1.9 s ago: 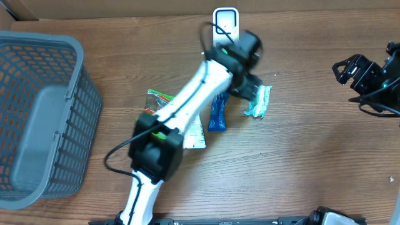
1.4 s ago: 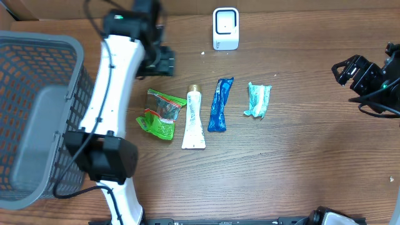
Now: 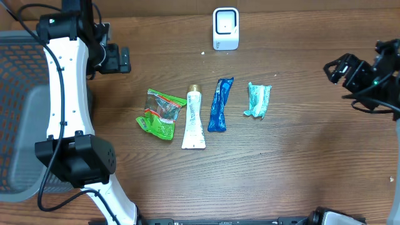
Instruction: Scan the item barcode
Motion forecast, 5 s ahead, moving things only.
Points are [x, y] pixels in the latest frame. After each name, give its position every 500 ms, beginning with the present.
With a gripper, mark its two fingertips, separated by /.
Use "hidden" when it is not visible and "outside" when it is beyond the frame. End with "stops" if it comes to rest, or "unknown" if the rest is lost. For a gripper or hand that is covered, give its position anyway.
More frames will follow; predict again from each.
robot's left gripper: [94, 71]/[127, 67] [90, 57]/[123, 57] stops
robot's right gripper: [322, 68]/[347, 86] [299, 70]/[323, 86] [272, 84]/[291, 92] [249, 89]/[264, 93] [271, 100]/[285, 103] [267, 110]/[280, 114] [250, 116]/[263, 116] [267, 81]/[287, 76] [259, 94]/[273, 91] [263, 96]/[270, 97] [263, 103]/[275, 110]

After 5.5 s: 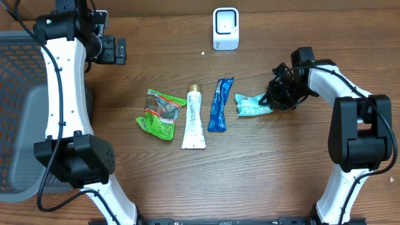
teal packet: [254, 104] [255, 94] [242, 71] [232, 55] [228, 15] hidden [236, 10] [233, 12] [232, 12] [230, 14] [221, 38]
robot's right gripper: [262, 105]/[262, 105] [267, 87]/[268, 87] [251, 67]/[251, 67] [252, 61]/[253, 61] [246, 17]/[247, 17] outside [241, 9]/[241, 9] [235, 13]/[235, 12] [235, 12]/[235, 11] [232, 14]/[232, 13] [233, 33]/[234, 33]

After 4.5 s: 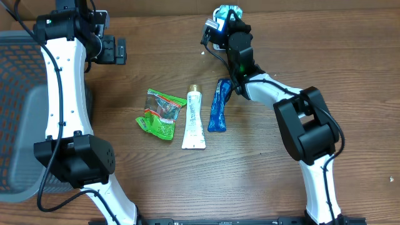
teal packet: [229, 14] [220, 39] [258, 71] [309, 91] [316, 104] [316, 104] [316, 104] hidden [316, 104] stops
blue snack wrapper: [219, 105] [219, 105] [219, 105] [219, 105] [219, 105] [219, 105] [219, 105] [219, 105] [219, 105] [224, 98] [229, 88]
robot's right gripper: [232, 15]/[232, 15] [233, 36]/[234, 36] [274, 71]/[275, 71] [325, 99]/[326, 99] [315, 88]/[331, 104] [256, 66]/[273, 74] [233, 76]/[248, 85] [223, 82]/[235, 89] [223, 83]/[232, 88] [226, 87]/[227, 87] [231, 76]/[232, 77]

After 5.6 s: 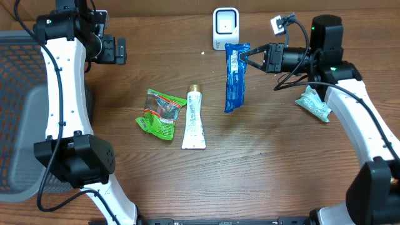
blue snack wrapper: [236, 77] [240, 73] [242, 71] hidden [241, 15] [244, 18] [246, 24] [244, 31] [244, 30] [240, 25] [236, 20]
robot's right gripper: [241, 57]/[241, 57] [245, 57]/[245, 57] outside outside [240, 1]/[240, 1] [235, 8]/[235, 8] [234, 12]/[234, 12] [231, 21]/[231, 21] [230, 21]/[230, 21] [231, 11]/[231, 10] [227, 11]/[227, 11]

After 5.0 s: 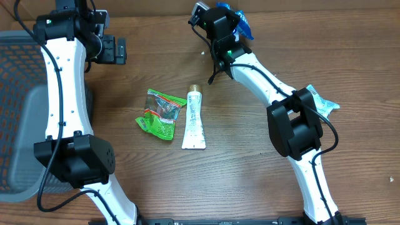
teal packet: [316, 104] [316, 104] [316, 104] [316, 104] [320, 106] [330, 112] [334, 115] stops
blue snack wrapper: [236, 20] [240, 29] [248, 66] [275, 91] [302, 93] [326, 90] [337, 89] stops
robot's right gripper: [227, 11]/[227, 11] [230, 16]/[230, 15] [231, 57]/[231, 57] [298, 62]/[298, 62] [322, 76]/[323, 76] [354, 81]/[361, 88] [333, 49]/[351, 72] [241, 59]/[262, 67] [201, 104]/[217, 105] [195, 112]/[203, 113] [199, 113]/[200, 114]

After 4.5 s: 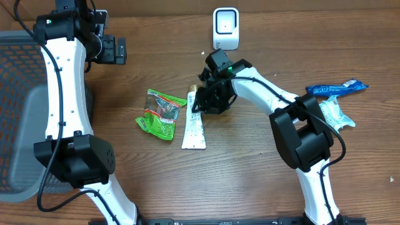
white tube with gold cap: [194, 117] [195, 117] [226, 82] [239, 60] [239, 49] [243, 28] [246, 8] [250, 3] [249, 7] [246, 13] [244, 10]
robot's right gripper: [195, 112]/[203, 113] [199, 113]/[200, 114] [231, 72]/[232, 72] [244, 58]/[244, 58] [243, 40]/[243, 40] outside outside outside [243, 9]/[243, 9] [241, 13]/[241, 12] [239, 13]/[239, 13]

